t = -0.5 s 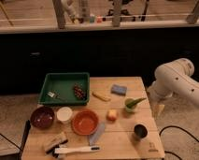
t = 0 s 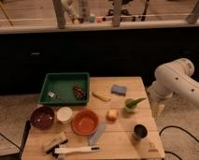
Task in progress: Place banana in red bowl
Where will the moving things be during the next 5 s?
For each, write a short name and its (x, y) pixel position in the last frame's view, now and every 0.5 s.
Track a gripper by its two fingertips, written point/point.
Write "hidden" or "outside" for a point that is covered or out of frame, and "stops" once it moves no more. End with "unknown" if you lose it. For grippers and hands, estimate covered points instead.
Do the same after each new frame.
robot's right gripper: (155, 116)/(149, 94) (155, 116)/(149, 94) (155, 116)/(149, 94) (146, 114)/(141, 92) (139, 112)/(133, 91) (133, 110)/(128, 90) (127, 108)/(122, 89) (121, 107)/(117, 88) (118, 105)/(115, 87) (115, 104)/(113, 87) (113, 104)/(112, 87)

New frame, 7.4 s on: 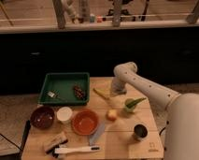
robot's right gripper: (112, 97)/(112, 96) (113, 98)/(113, 93) (113, 102)/(111, 87) (111, 102)/(107, 86) (108, 102)/(103, 86) (105, 104)/(100, 88) (104, 104)/(100, 91) (105, 99)/(103, 95) (105, 95)/(105, 94) (105, 95)/(104, 93) (103, 96)/(102, 94)

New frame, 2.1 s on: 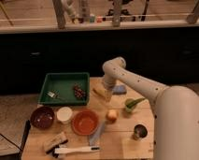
robot's right gripper: (107, 102)/(102, 86) (104, 104)/(99, 89) (104, 104)/(101, 93) (104, 97)/(104, 95) (105, 95)/(105, 94) (104, 95)/(104, 94) (103, 96)/(102, 94) (103, 97)/(102, 95) (104, 97)/(102, 94) (105, 100)/(101, 92) (105, 99)/(102, 93)

